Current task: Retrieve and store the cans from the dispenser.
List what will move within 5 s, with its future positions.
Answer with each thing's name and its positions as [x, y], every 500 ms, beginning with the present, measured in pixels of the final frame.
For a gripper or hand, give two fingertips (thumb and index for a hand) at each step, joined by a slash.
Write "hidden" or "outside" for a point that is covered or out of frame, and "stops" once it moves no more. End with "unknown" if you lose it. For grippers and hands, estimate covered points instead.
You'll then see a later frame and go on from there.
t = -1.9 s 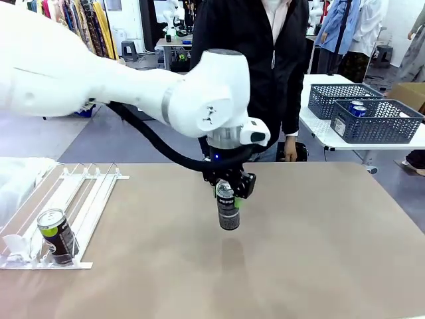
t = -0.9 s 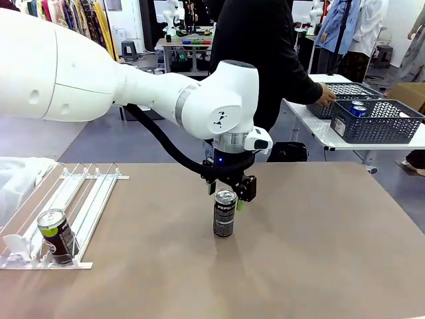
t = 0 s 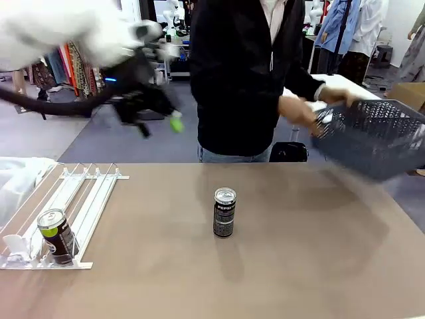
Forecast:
black Pepsi can with green band: [224, 213] [224, 213] [224, 213] [224, 213] [224, 213] [224, 213] [224, 213] [225, 212] [264, 184] [318, 153] [337, 179]
gray perforated plastic basket: [374, 139] [344, 201] [349, 208] stops
hand on the left: [317, 118]/[321, 134] [294, 156]/[292, 177] [296, 159]/[294, 183] [243, 163]/[240, 178] [203, 167]/[199, 175] [211, 162]/[207, 170] [221, 161]/[213, 169] [234, 182]/[215, 194] [270, 172]/[267, 185] [317, 138]/[329, 155] [342, 163]/[351, 178]
hand on the right: [349, 104]/[361, 99] [345, 159]/[351, 154] [343, 158]/[355, 158] [315, 159]/[323, 163] [294, 159]/[297, 167] [288, 161]/[292, 168] [282, 163]/[286, 169] [277, 164]/[282, 170] [276, 162]/[280, 167] [275, 160]/[279, 165] [274, 160]/[279, 164]
robot's left gripper: [174, 130]/[147, 137] [51, 133]/[40, 165] [47, 135]/[39, 168] [46, 134]/[39, 167] [46, 134]/[38, 167] [57, 177]/[26, 190] [43, 203]/[6, 197] [45, 202]/[8, 198] [66, 218]/[30, 216] [75, 229]/[40, 227] [75, 232]/[40, 230]

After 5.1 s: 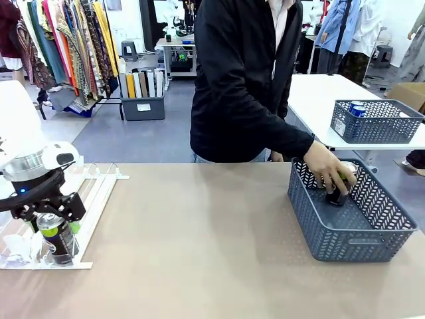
black Pepsi can with green band: [58, 237] [54, 228] [50, 219] [39, 190] [35, 160] [48, 161] [196, 189] [214, 228] [211, 227] [212, 235] [211, 236]
hand on the left: [347, 167]/[355, 182] [292, 165]/[296, 176] [237, 162]/[236, 171] [206, 162]/[202, 169] [209, 167]/[204, 175] [199, 166]/[194, 174] outside outside outside outside outside
hand on the right: [274, 160]/[279, 163] [275, 160]/[281, 165] [277, 161]/[282, 166] [279, 161]/[284, 167] [282, 160]/[287, 166] [277, 161]/[282, 167] [266, 163]/[271, 169] stops
robot's left gripper: [75, 232]/[41, 230] [70, 235]/[46, 234] [69, 234]/[46, 233] [49, 185]/[23, 182] [41, 156]/[14, 155] [57, 158]/[32, 156] [208, 192]/[188, 182] [222, 231]/[205, 219] [219, 230]/[202, 217] [221, 232]/[200, 216] [224, 231]/[198, 212]

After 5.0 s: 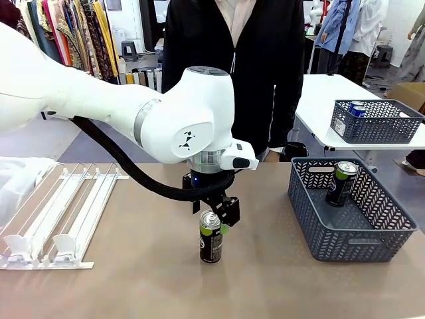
black Pepsi can with green band: [211, 236] [211, 236] [211, 236] [254, 201] [312, 158] [314, 173] [315, 182] stops
hand on the left: outside [199, 155]/[197, 161] [215, 190]/[206, 199] [264, 177]/[256, 186] [306, 129]/[307, 136] [270, 135]/[267, 140] [224, 149]/[219, 154] [194, 165]/[190, 171] [214, 165]/[210, 174] [249, 165]/[246, 181] [283, 164]/[283, 188]
hand on the right: [264, 163]/[270, 170] [265, 163]/[271, 169] [266, 161]/[273, 165] [266, 160]/[272, 163] [265, 160]/[271, 163] [268, 161]/[274, 165] [273, 161]/[279, 167] [281, 161]/[286, 166] [289, 160]/[294, 165] [312, 158]/[318, 160] [335, 157]/[342, 156]
robot's left gripper: [224, 231]/[198, 212] [205, 188]/[175, 178] [38, 142]/[23, 165] outside outside stops

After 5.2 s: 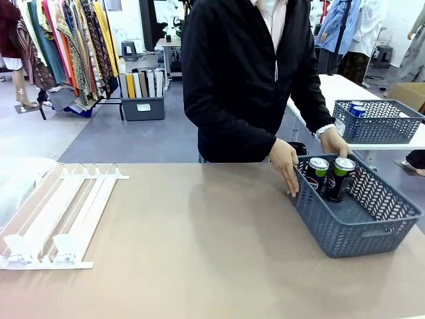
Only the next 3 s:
black Pepsi can with green band: [339, 179] [330, 125] [333, 79] [324, 84] [329, 96] stops
black Pepsi can with green band: [314, 179] [316, 128] [328, 83] [321, 87] [329, 99] stops
gray perforated plastic basket: [353, 204] [350, 140] [357, 82] [342, 87] [348, 101] stops
hand on the left: [297, 163]/[297, 191] [310, 117]/[322, 133] [337, 75]/[349, 82] [335, 84]/[340, 88] [327, 104]/[329, 108] [263, 133]/[262, 139] [199, 162]/[195, 170]
hand on the right: [344, 156]/[351, 154] [318, 110]/[326, 107] [322, 68]/[327, 66] outside outside outside [242, 164]/[248, 172]

